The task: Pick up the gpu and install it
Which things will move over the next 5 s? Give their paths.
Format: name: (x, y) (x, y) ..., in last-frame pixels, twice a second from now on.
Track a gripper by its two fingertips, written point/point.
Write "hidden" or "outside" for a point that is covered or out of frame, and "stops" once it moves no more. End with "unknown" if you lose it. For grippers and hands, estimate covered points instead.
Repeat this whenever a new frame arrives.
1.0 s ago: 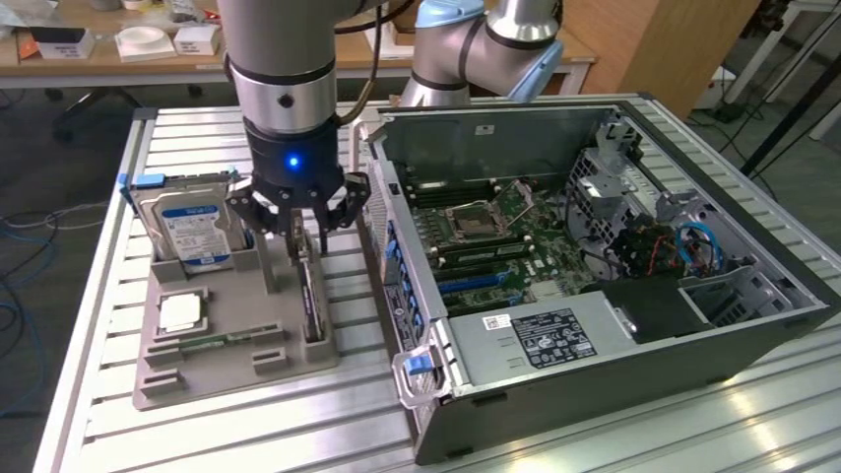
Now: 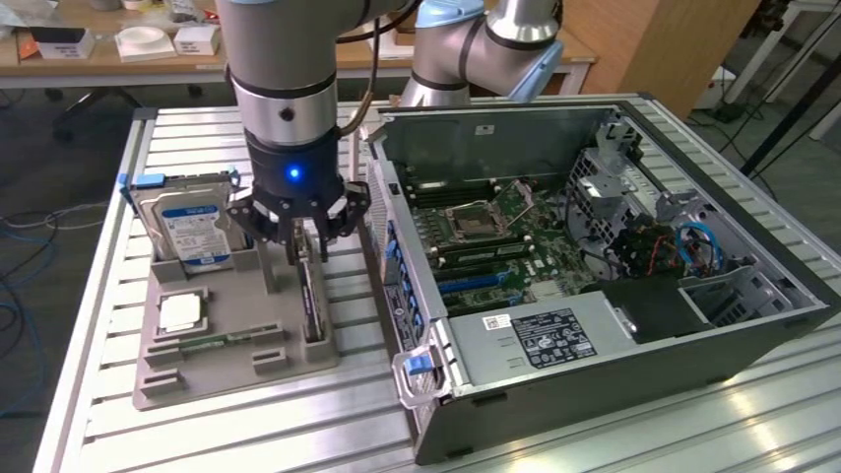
gripper: (323, 257)/(295, 259) (323, 264)/(294, 266) (320, 270)/(291, 272) (320, 276)/(292, 279) (321, 283)/(293, 285) (321, 286)/(293, 288) stops

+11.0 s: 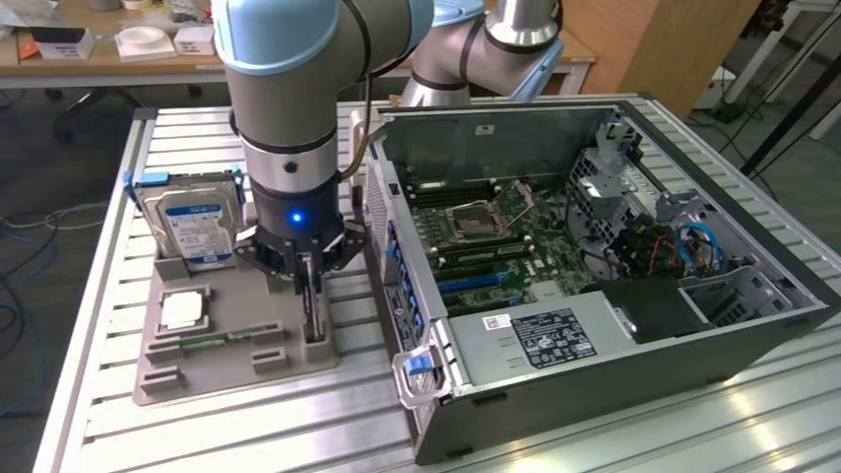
graphics card: (310, 294) (310, 293) (310, 290) (309, 288) (308, 286) (307, 285) (307, 285) (307, 285) (307, 279) (305, 269) (304, 256)
gripper: (317, 287)/(302, 289) (317, 285)/(302, 287) (316, 283)/(301, 284) (316, 280)/(301, 282) (316, 278)/(301, 279) (316, 278)/(301, 279) (316, 278)/(301, 279) (316, 278)/(301, 279) (315, 273)/(300, 274) (314, 261)/(298, 262) (312, 248)/(296, 249)

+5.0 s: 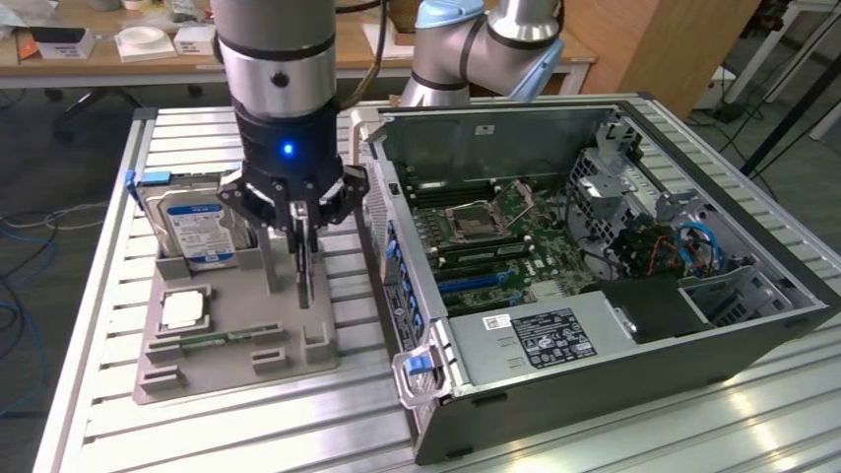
graphics card: (304, 256) (302, 245) (300, 233) (298, 214) (296, 197) (294, 184) (292, 172) (290, 159) (289, 148) (293, 148) (297, 147)
gripper: (312, 248)/(296, 249) (311, 234)/(295, 236) (310, 226)/(293, 227) (307, 206)/(290, 207) (305, 191)/(287, 192) (303, 179)/(284, 180) (302, 168)/(283, 168) (300, 155)/(280, 155) (299, 147)/(279, 147) stops

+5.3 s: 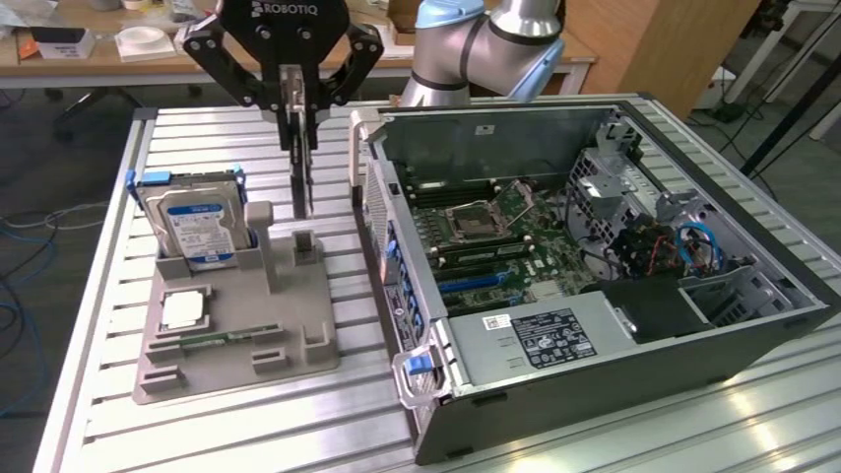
graphics card: (300, 147) (307, 146) (317, 145) (329, 144) (340, 143) (353, 143) (365, 142) (382, 142) (401, 141) (421, 141) (440, 139)
gripper: (309, 146)/(290, 146) (317, 145)/(297, 146) (324, 145)/(305, 145) (336, 144)/(317, 144) (347, 143)/(328, 144) (357, 142)/(338, 143) (370, 142)/(351, 142) (388, 140)/(370, 141) (409, 139)/(392, 140) (429, 138)/(412, 138) (447, 137)/(430, 137)

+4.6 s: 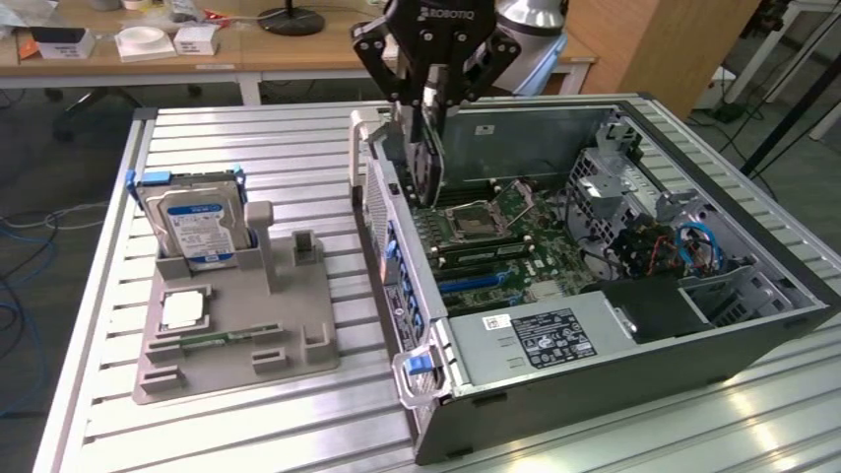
graphics card: (424, 141) (444, 139) (464, 137) (482, 136) (498, 135) (512, 136) (527, 136) (533, 137) stops
gripper: (432, 138)/(415, 138) (450, 137)/(433, 137) (467, 136)/(450, 136) (484, 135)/(468, 135) (501, 133)/(486, 134) (518, 132)/(503, 133) (533, 131)/(519, 132) (543, 131)/(529, 131) stops

